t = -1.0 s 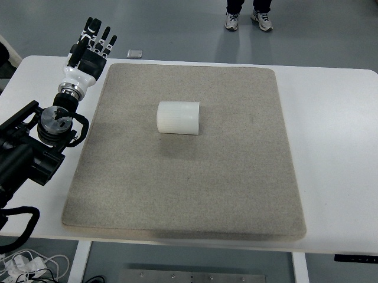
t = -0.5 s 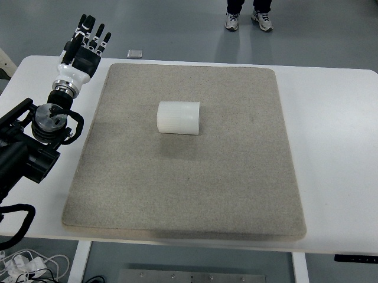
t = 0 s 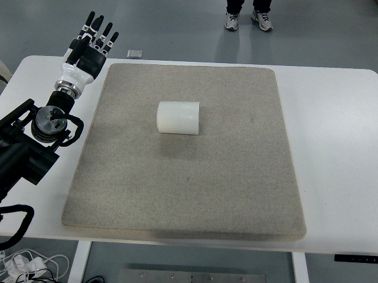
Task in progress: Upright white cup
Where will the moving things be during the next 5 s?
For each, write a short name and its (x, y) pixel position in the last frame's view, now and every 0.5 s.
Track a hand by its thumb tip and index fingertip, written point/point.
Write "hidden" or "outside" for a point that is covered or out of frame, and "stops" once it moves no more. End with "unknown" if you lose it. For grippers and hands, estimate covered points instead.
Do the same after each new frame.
white cup: (178, 118) (178, 118) (178, 118) (178, 118) (178, 118) (178, 118) (178, 118) (178, 118) (177, 119) (180, 108) (190, 87)
black and white robot hand: (99, 19)/(93, 12) (140, 38)/(129, 14) (165, 75)/(167, 35) (170, 112)/(190, 68) (170, 123)/(194, 83) (172, 130)/(200, 94) (180, 136)/(209, 102) (184, 138)/(209, 109) (184, 139)/(207, 113) (188, 126)/(209, 99) (201, 99)/(215, 68)

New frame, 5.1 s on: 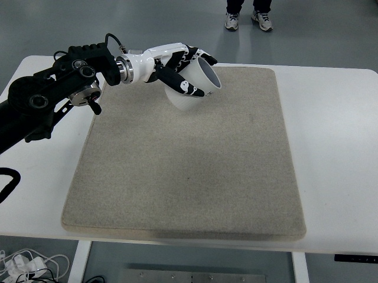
white cup: (193, 84) (182, 69) (161, 64) (151, 80) (158, 97) (160, 101) (160, 103) (158, 107) stops
black and white robot hand: (204, 94)/(217, 62) (190, 76)/(197, 41) (167, 69)/(168, 32) (158, 84)/(154, 51) (167, 101)/(161, 69) (170, 105)/(161, 69) (170, 101)/(157, 58) (155, 72)/(140, 36) (121, 18)/(100, 6) (103, 13)/(80, 6) (102, 30)/(91, 25)

